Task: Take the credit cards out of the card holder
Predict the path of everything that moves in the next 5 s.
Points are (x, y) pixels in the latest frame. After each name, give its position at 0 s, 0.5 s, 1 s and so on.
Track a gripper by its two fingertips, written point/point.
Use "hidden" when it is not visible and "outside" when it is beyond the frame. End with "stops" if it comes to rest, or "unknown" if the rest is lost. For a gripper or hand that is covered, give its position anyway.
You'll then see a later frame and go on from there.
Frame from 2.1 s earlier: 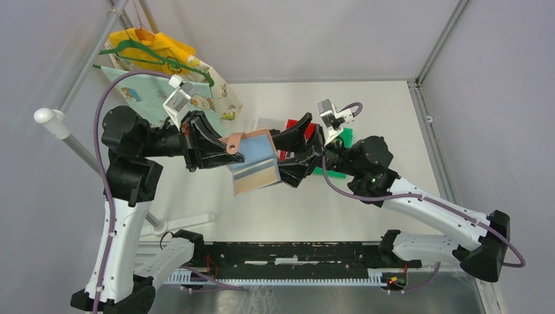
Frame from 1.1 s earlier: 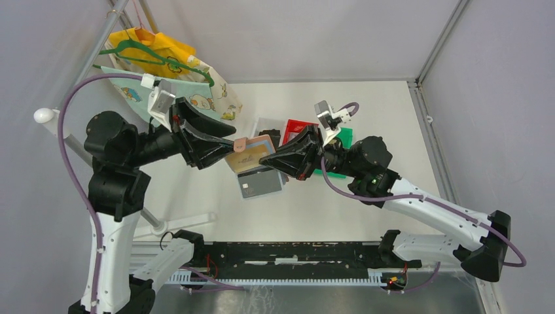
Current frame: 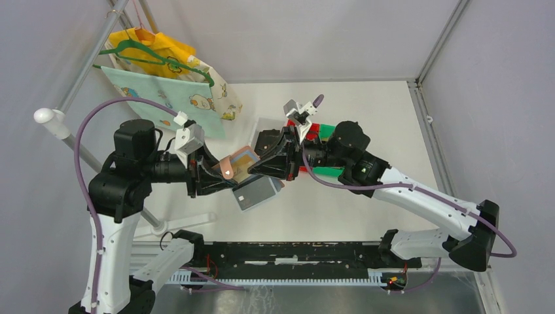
tan card holder with blue sleeves: (251, 178) (252, 171) (251, 173) (247, 163) (238, 149) (235, 144) stops
gold credit card: (243, 167) (244, 161) (240, 167) (240, 161) (234, 145) (231, 142) (230, 141) (230, 142) (231, 143) (237, 147) (238, 147)
black credit card: (255, 193) (255, 187) (255, 189) (255, 177) (247, 161) stops
robot's left gripper: (239, 175)/(239, 181) (246, 164)/(246, 165) (247, 159)/(247, 161) (247, 151)/(247, 152) (241, 136)/(241, 136) (236, 132)/(236, 132) stops
robot's right gripper: (248, 167)/(248, 166) (250, 163)/(250, 162) (249, 166)/(249, 165) (260, 153)/(263, 139) (261, 156)/(262, 148) (245, 161)/(244, 157) (240, 157)/(238, 155) (237, 154)/(236, 152) (233, 150)/(233, 150) (239, 154)/(239, 154) (240, 154)/(239, 153)

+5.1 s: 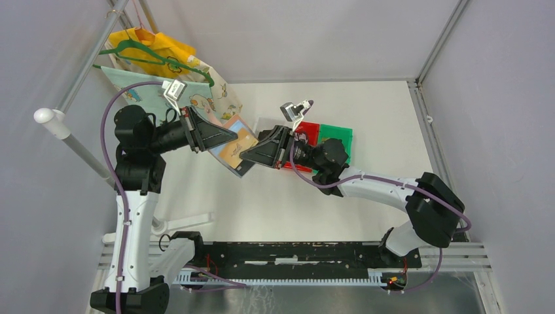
tan card holder with blue sleeves: (234, 145) (233, 145) (232, 146) (231, 147) (232, 148) (232, 150) (232, 151) (235, 162) (236, 169) (237, 176) (237, 177)
gold credit card: (238, 147) (266, 148) (299, 148) (330, 148) (330, 151) (330, 154) (331, 153) (331, 153) (331, 153) (331, 153) hidden
black credit card: (245, 160) (244, 160) (241, 159) (239, 158) (240, 160) (241, 162) (241, 163) (243, 174) (244, 182) (245, 189) (241, 191)
robot's left gripper: (237, 134)/(237, 134) (236, 129)/(236, 129) (233, 130)/(233, 130) (233, 136)/(233, 136) (234, 138)/(234, 138) (234, 139)/(234, 139) (234, 140)/(234, 140) (236, 153)/(236, 153) (238, 162)/(238, 162) (238, 168)/(238, 168) (237, 160)/(239, 173)
robot's right gripper: (240, 154)/(239, 153) (250, 155)/(250, 155) (288, 140)/(288, 140) (332, 147)/(332, 147) (333, 150)/(333, 150) (328, 153)/(332, 152) (321, 131)/(339, 128) (266, 153)/(274, 128) (250, 185)/(250, 157) (243, 175)/(242, 162) (239, 174)/(239, 174)

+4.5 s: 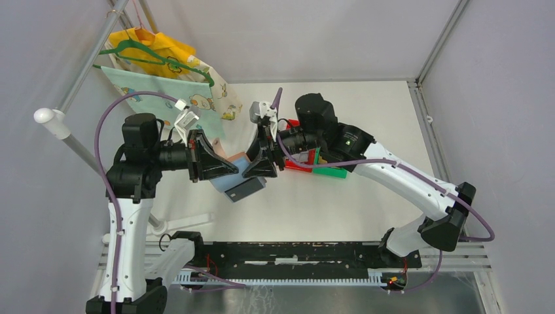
tan card holder with blue sleeves: (237, 176) (237, 177) (241, 161) (242, 155) (241, 152) (241, 154) (242, 156) (244, 162) (242, 164) (245, 150) (243, 145)
black credit card: (245, 189) (241, 191) (244, 176) (241, 171) (238, 167) (238, 168) (239, 170) (241, 173) (236, 176) (235, 160) (234, 153)
robot's left gripper: (238, 168)/(238, 168) (237, 159)/(239, 174) (237, 158)/(240, 174) (238, 163)/(239, 175) (240, 165)/(240, 167) (240, 166)/(240, 169) (239, 168)/(240, 171) (238, 171)/(239, 174) (238, 165)/(240, 177) (238, 164)/(240, 175) (236, 152)/(237, 155)
robot's right gripper: (243, 174)/(242, 162) (239, 174)/(239, 174) (247, 157)/(247, 157) (254, 148)/(254, 148) (250, 146)/(249, 144) (242, 144)/(244, 127) (248, 147)/(250, 133) (247, 140)/(247, 140) (247, 147)/(247, 147) (264, 134)/(264, 134) (269, 132)/(269, 132)

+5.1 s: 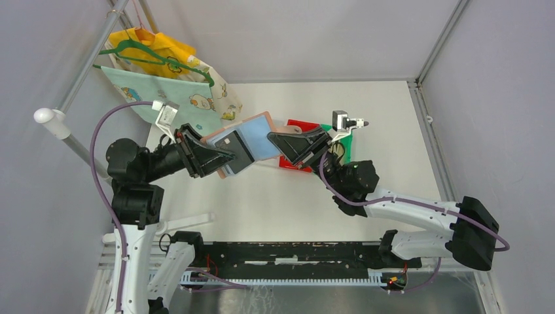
tan card holder with blue sleeves: (242, 144) (243, 150) (240, 161) (242, 180) (242, 180) (246, 171) (251, 167) (251, 169) (248, 175) (247, 172) (248, 168)
black credit card: (233, 152) (233, 157) (231, 164) (233, 180) (234, 181) (238, 172) (242, 167) (241, 169) (238, 172) (238, 170) (240, 166)
robot's left gripper: (235, 148)/(237, 151) (234, 144)/(236, 146) (236, 152)/(238, 155) (241, 177)/(242, 180) (241, 172)/(242, 176) (242, 169)/(246, 179) (246, 165)/(249, 173) (249, 165)/(250, 170) (247, 163)/(249, 167) (241, 151)/(245, 154) (247, 150)/(249, 153)
robot's right gripper: (268, 133)/(268, 133) (265, 139)/(265, 139) (270, 139)/(280, 129) (253, 160)/(258, 138) (253, 180)/(253, 164) (254, 173)/(254, 173) (256, 170)/(256, 170) (258, 171)/(258, 171) (266, 161)/(267, 147) (270, 159)/(274, 146) (253, 174)/(254, 163)

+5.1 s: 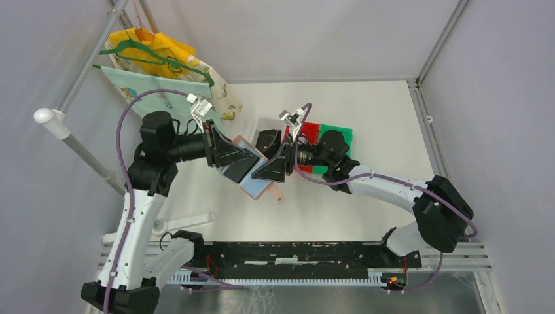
tan card holder with blue sleeves: (248, 167) (250, 171) (256, 175) (258, 179) (258, 179) (256, 175) (248, 164) (245, 163) (245, 164) (247, 162) (248, 159)
black credit card: (240, 166) (242, 169) (246, 172) (246, 175) (246, 175) (246, 172) (243, 166) (238, 166) (237, 167) (238, 163) (239, 159)
robot's left gripper: (248, 151)/(250, 154) (243, 153)/(248, 160) (242, 161)/(245, 168) (244, 167)/(247, 180) (243, 166)/(246, 180) (243, 164)/(244, 184) (234, 158)/(244, 178) (235, 154)/(242, 175) (235, 160)/(241, 173) (238, 166)/(241, 170) (239, 158)/(242, 160)
robot's right gripper: (252, 174)/(252, 163) (256, 167)/(256, 167) (258, 169)/(258, 169) (257, 173)/(257, 173) (256, 170)/(256, 170) (258, 168)/(258, 168) (255, 162)/(255, 162) (250, 160)/(250, 160) (248, 161)/(248, 161) (250, 161)/(250, 151) (273, 142)/(274, 128)

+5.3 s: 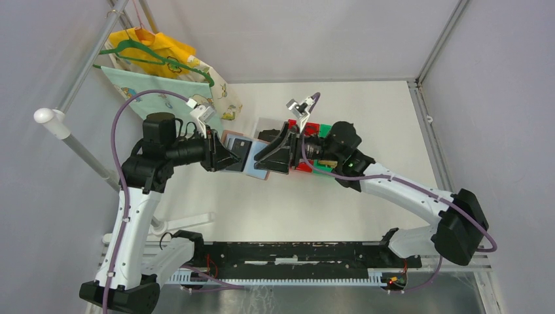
black credit card: (238, 155) (241, 157) (241, 154) (241, 154) (241, 155) (241, 158) (242, 159) (244, 159) (248, 161) (249, 161) (261, 163)
robot's left gripper: (238, 156)/(241, 158) (243, 159)/(245, 161) (243, 156)/(245, 158) (243, 155)/(245, 158) (243, 156)/(245, 158) (245, 161)/(246, 163) stops
robot's right gripper: (255, 163)/(255, 156) (252, 160)/(252, 155) (252, 161)/(252, 155) (252, 161)/(253, 156) (248, 159)/(248, 158) (250, 161)/(250, 161) (251, 162)/(251, 161) (252, 161)/(252, 161) (258, 164)/(258, 164) (255, 161)/(255, 161) (266, 163)/(266, 163)

